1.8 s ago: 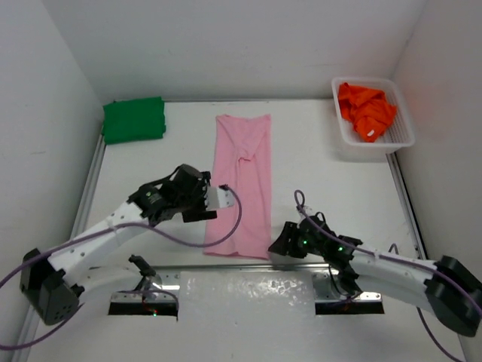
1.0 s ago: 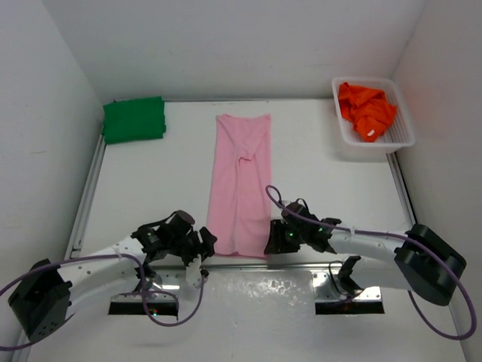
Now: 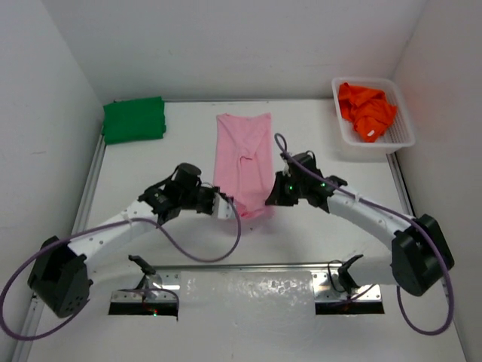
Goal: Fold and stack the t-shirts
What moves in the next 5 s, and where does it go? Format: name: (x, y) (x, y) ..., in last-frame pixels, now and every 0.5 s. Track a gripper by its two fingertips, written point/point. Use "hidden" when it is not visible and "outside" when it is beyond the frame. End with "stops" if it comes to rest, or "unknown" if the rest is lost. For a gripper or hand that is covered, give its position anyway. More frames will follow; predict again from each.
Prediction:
pink t-shirt: (244, 167) (244, 161) (244, 159) (243, 157) stops
robot's left gripper: (226, 199)/(226, 201) (223, 158)/(224, 159) (223, 151)/(223, 153) (220, 150)/(220, 152) (210, 127)/(217, 137) (223, 172)/(222, 184) (224, 178)/(222, 190) (218, 178)/(212, 198) (218, 182)/(215, 196) (217, 185)/(216, 191) (217, 185)/(216, 191)
robot's right gripper: (267, 202)/(267, 202) (270, 168)/(271, 168) (268, 163)/(269, 163) (267, 160)/(268, 160) (283, 148)/(286, 148) (258, 158)/(258, 158) (263, 148)/(263, 148) (273, 157)/(287, 158) (264, 186)/(277, 190) (262, 188)/(273, 193) (262, 186)/(274, 194)

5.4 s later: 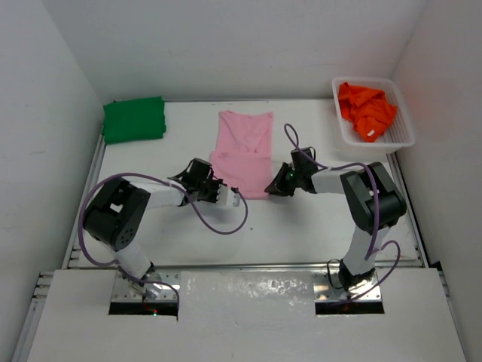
pink t-shirt: (243, 156) (245, 173) (248, 201) (247, 193) (246, 184) (246, 174) (251, 168) (252, 167) stops
robot's left gripper: (216, 189)/(216, 191) (219, 206)/(219, 207) (220, 234)/(220, 236) (219, 194)/(220, 196) (214, 169)/(215, 170) (221, 151)/(222, 153) (223, 131)/(232, 140) (210, 115)/(220, 120) (231, 157)/(238, 160) (228, 153)/(236, 157) (219, 127)/(233, 130)
robot's right gripper: (266, 191)/(268, 192) (271, 208)/(271, 208) (279, 233)/(279, 233) (276, 197)/(276, 197) (271, 171)/(271, 171) (276, 160)/(276, 160) (287, 148)/(289, 149) (299, 135)/(300, 135) (272, 155)/(272, 156) (284, 136)/(285, 136) (290, 136)/(305, 139)

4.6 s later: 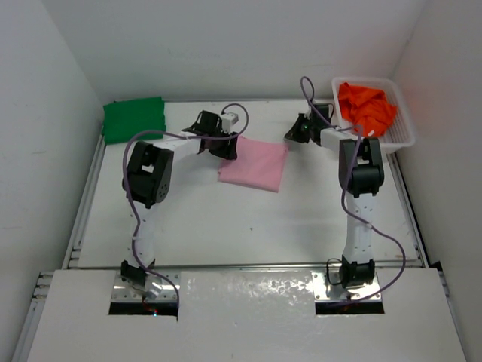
pink t-shirt: (253, 164) (253, 164) (253, 165) (251, 166) (229, 158) (190, 129) (167, 115) (149, 108) (140, 110) (139, 116) (136, 116)
robot's left gripper: (227, 153)/(236, 156) (219, 130)/(234, 133) (225, 154)/(239, 155) (234, 162)/(236, 161) (214, 155)/(216, 155) (179, 109)/(181, 110) (161, 96)/(163, 96) (134, 90)/(136, 90) (127, 100)/(129, 100) (104, 112)/(113, 112) (87, 111)/(106, 111)
robot's right gripper: (286, 136)/(286, 136) (285, 142)/(300, 145) (273, 164)/(284, 166) (269, 162)/(278, 164) (278, 160)/(292, 163) (284, 154)/(298, 157) (286, 157)/(300, 159) (287, 164)/(302, 165) (287, 159)/(302, 161) (287, 154)/(302, 156) (289, 139)/(305, 140)

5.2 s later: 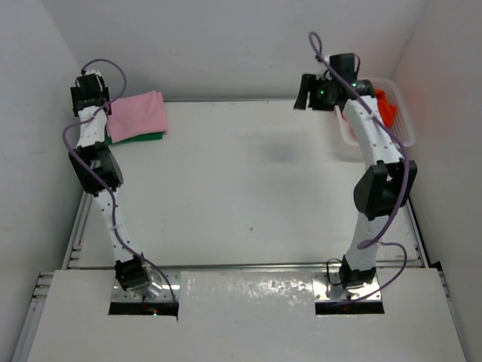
orange t-shirt: (367, 110) (367, 110) (367, 110) (366, 110) (368, 107) (373, 84) (312, 124) (261, 169) (255, 177) (250, 185) (242, 192)
robot's left gripper: (79, 112)/(99, 111) (98, 104)/(105, 103) (114, 112)/(119, 112) (115, 96)/(129, 95) (129, 107)/(143, 107) (134, 118)/(147, 119) (127, 107)/(142, 111) (134, 137)/(149, 141) (195, 192)/(206, 203) (212, 202)/(226, 210) (217, 185)/(219, 186)
robot's right gripper: (297, 107)/(314, 108) (313, 114)/(328, 116) (319, 111)/(333, 114) (366, 101)/(384, 110) (372, 118)/(372, 118) (387, 76)/(388, 76) (388, 17)/(389, 17) (259, 154)/(280, 156) (275, 166)/(289, 165) (250, 155)/(264, 156) (265, 168)/(266, 168)

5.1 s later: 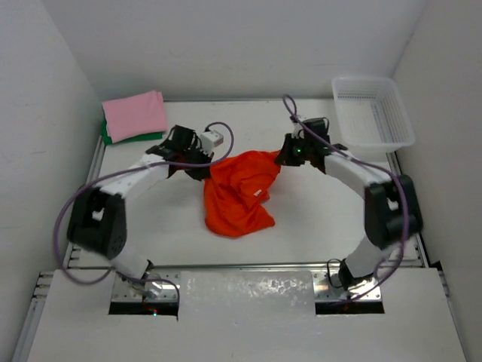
orange t-shirt: (239, 193) (240, 182) (249, 180) (264, 189) (264, 189) (263, 187) (259, 157) (266, 100) (265, 114) (249, 167) (246, 177)
robot's left gripper: (209, 175)/(210, 176) (174, 141)/(175, 143) (187, 106)/(199, 131) (216, 164)/(220, 184) (197, 241)/(193, 265) (194, 244)/(194, 246) (185, 179)/(186, 181) (159, 17)/(161, 19) (164, 116)/(165, 118) (156, 203)/(157, 205) (159, 189)/(160, 191)
robot's right gripper: (274, 161)/(275, 161) (299, 159)/(299, 159) (296, 108)/(312, 106) (308, 147)/(334, 147) (326, 213)/(348, 220) (326, 227)/(338, 232) (321, 191)/(321, 192) (337, 47)/(337, 47) (322, 140)/(323, 140) (306, 217)/(307, 217) (304, 192)/(305, 192)

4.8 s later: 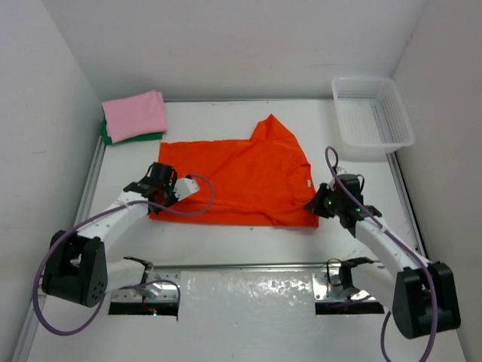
orange t-shirt: (246, 179) (246, 175) (246, 174) (244, 125) (248, 92) (246, 161) (245, 186) (245, 183) stops
robot's left gripper: (158, 201)/(158, 203) (165, 170)/(166, 172) (155, 190)/(156, 191) (166, 71)/(167, 73) (151, 72)/(152, 74) (157, 184)/(158, 185) (155, 212)/(156, 213) (156, 209)/(157, 210) (150, 196)/(157, 202) (150, 178)/(158, 183) (166, 201)/(172, 205)
robot's right gripper: (305, 206)/(305, 207) (302, 177)/(302, 177) (309, 202)/(309, 202) (307, 63)/(307, 64) (317, 92)/(317, 93) (310, 192)/(311, 192) (306, 224)/(307, 224) (304, 198)/(305, 198) (304, 193)/(305, 193) (306, 182)/(315, 182) (305, 206)/(306, 206)

